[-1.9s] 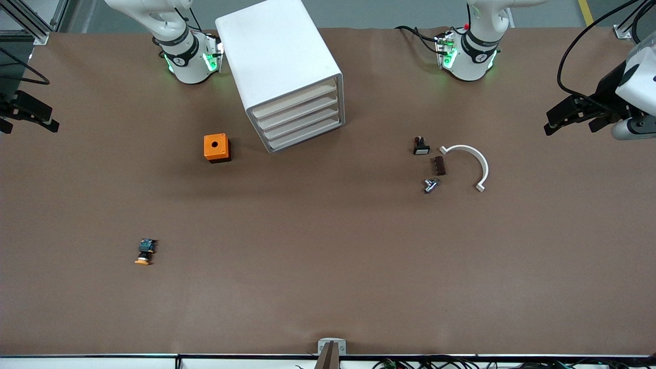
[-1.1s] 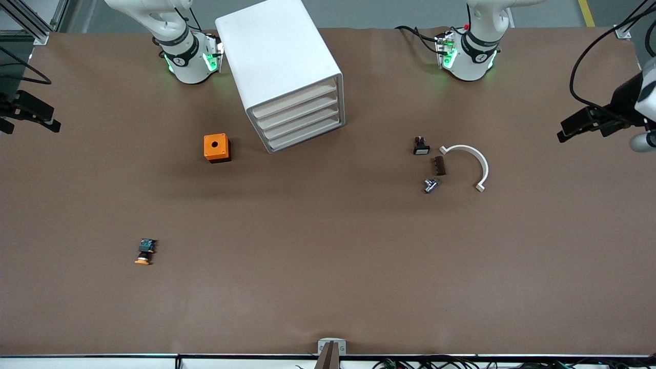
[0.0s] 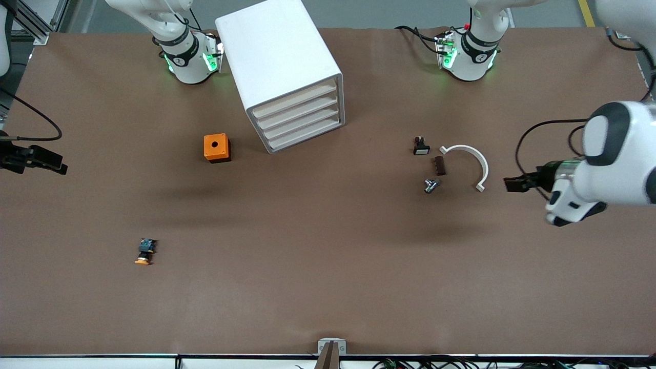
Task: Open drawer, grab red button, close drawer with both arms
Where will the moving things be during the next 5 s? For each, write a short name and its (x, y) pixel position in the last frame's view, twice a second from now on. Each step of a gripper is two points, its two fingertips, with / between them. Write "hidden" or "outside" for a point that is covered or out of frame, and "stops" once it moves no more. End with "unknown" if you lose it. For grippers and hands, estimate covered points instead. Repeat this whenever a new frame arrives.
white drawer: (286, 85) (286, 85) (286, 85) (286, 85) (286, 85) (286, 85) (286, 85) (286, 85) (286, 85) (287, 87) (292, 98)
robot's left gripper: (508, 181)/(538, 170) (455, 187)/(481, 169) (401, 181)/(421, 159) (369, 164)/(378, 137) (341, 149)/(344, 124) (327, 139)/(328, 123) (325, 120)/(325, 108) (325, 110)/(325, 100) (323, 104)/(322, 98) (322, 100)/(321, 97) (323, 105)/(323, 102)
robot's right gripper: (25, 170)/(64, 170) (34, 175)/(74, 177) (62, 170)/(98, 178) (66, 167)/(101, 177) (81, 166)/(114, 179) (91, 163)/(124, 178) (96, 161)/(128, 177) (100, 158)/(132, 173) (114, 152)/(146, 168) (126, 153)/(156, 170) (168, 149)/(197, 167)

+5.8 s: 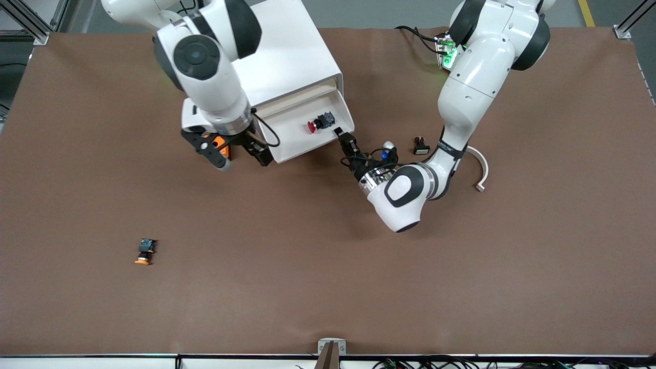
red push button: (322, 122) (325, 130) (326, 132) (326, 132) (326, 132) (326, 132) (316, 140) (274, 175) (232, 209) (211, 225) (193, 239)
robot's left gripper: (336, 131)/(336, 128) (341, 142)/(340, 139) (339, 157)/(342, 140) (344, 178)/(357, 153) (356, 201)/(375, 177) (359, 215)/(380, 195) (358, 220)/(382, 202) (353, 217)/(378, 200) (341, 205)/(366, 190) (322, 188)/(349, 176) (311, 173)/(337, 163)
robot's right gripper: (238, 141)/(263, 162) (285, 133)/(306, 155) (306, 125)/(325, 146) (318, 118)/(334, 140) (322, 117)/(336, 138) (325, 122)/(335, 136) (325, 125)/(333, 134) (292, 153)/(303, 160) (230, 197)/(243, 201) (192, 230)/(205, 232) (183, 239)/(195, 240)

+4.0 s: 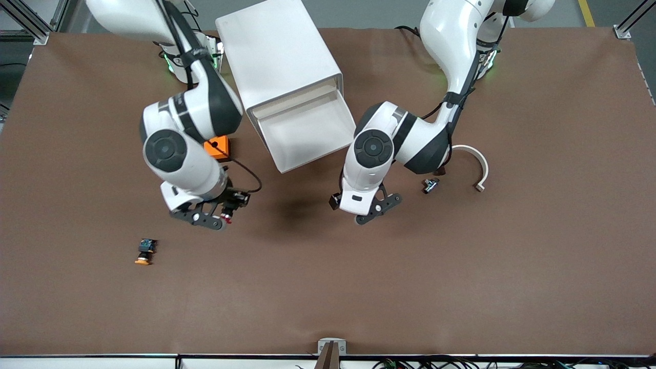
white drawer: (304, 126) (304, 126) (304, 126) (299, 116) (291, 98) (287, 88) stops
red push button: (228, 212) (209, 226) (191, 240) (180, 247) stops
robot's left gripper: (339, 204)/(365, 189) (321, 187)/(348, 175) (310, 172)/(337, 162) (299, 157)/(325, 148) (289, 140)/(314, 132) (281, 129)/(307, 120) (279, 127)/(305, 118) (282, 137)/(308, 127) (309, 173)/(334, 157) (338, 196)/(361, 177) (364, 210)/(385, 188)
robot's right gripper: (226, 201)/(239, 204) (190, 232)/(203, 234) (183, 239)/(194, 241) (179, 240)/(191, 241) (170, 241)/(182, 242) (165, 242)/(187, 243) (154, 243)/(182, 244) (117, 221)/(149, 222) (82, 201)/(117, 201) (34, 175)/(73, 175) (12, 159)/(55, 159)

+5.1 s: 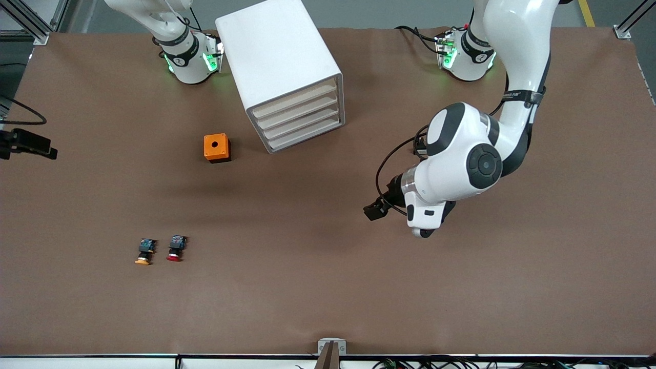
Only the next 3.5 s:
robot's left gripper: (367, 210)/(388, 189) (420, 196)/(448, 179) (491, 174)/(525, 164) (529, 155)/(567, 150) (546, 153)/(583, 148) (551, 152)/(590, 147) (556, 147)/(596, 142) (557, 147)/(597, 142)
robot's right gripper: (11, 155)/(54, 154) (7, 114)/(51, 113) (14, 109)/(57, 107) (13, 112)/(57, 110) (8, 112)/(52, 110) (4, 107)/(48, 106) (7, 108)/(51, 107) (11, 112)/(55, 111)

